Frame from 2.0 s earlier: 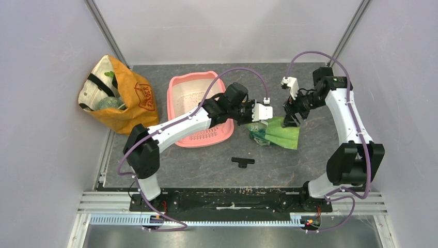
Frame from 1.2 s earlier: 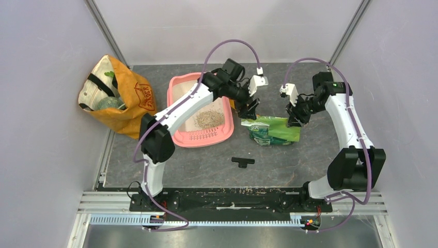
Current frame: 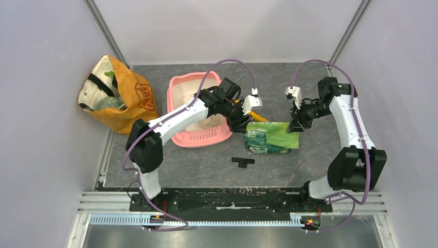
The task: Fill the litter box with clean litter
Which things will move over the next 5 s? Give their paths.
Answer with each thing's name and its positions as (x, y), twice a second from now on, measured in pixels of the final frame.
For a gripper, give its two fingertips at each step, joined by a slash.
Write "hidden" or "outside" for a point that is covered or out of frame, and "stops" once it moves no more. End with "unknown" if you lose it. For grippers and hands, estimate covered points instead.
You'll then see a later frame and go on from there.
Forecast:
black bag clip: (242, 162) (242, 162) (242, 162) (242, 162) hidden hidden (242, 140) stops
robot's left gripper: (244, 123)/(246, 132) (225, 124)/(229, 143) (240, 158)/(239, 171) (245, 158)/(244, 169) (245, 161)/(245, 161) (242, 140)/(242, 140) (239, 137)/(239, 137) (241, 136)/(241, 136) (233, 128)/(232, 142) (240, 131)/(241, 143) (242, 135)/(242, 143)
robot's right gripper: (287, 131)/(288, 126) (284, 132)/(288, 119) (282, 122)/(289, 109) (282, 116)/(290, 104) (282, 115)/(290, 103) (279, 124)/(283, 110) (264, 141)/(262, 127) (251, 140)/(251, 138) stops

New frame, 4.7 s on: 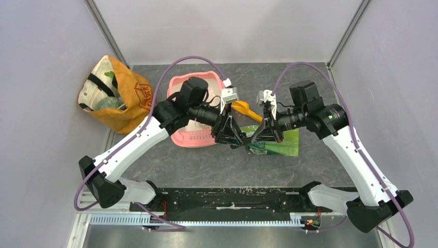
black bag clip: (242, 143) (242, 143) (242, 143) (241, 140) (237, 130) (234, 125) (251, 123) (259, 124) (258, 127) (253, 130) (253, 130)
robot's left gripper: (241, 133)/(242, 143) (242, 135)/(242, 143) (243, 135)/(244, 141) (242, 137)/(242, 137) (237, 122)/(237, 122) (235, 123)/(235, 123) (251, 118)/(251, 118) (261, 121)/(261, 121) (258, 125)/(258, 125) (253, 129)/(253, 129) (254, 128)/(254, 129)
robot's right gripper: (251, 138)/(251, 138) (251, 138)/(251, 138) (251, 138)/(251, 138) (253, 142)/(254, 129) (270, 125)/(275, 115) (282, 132)/(284, 127) (284, 131)/(284, 131) stops

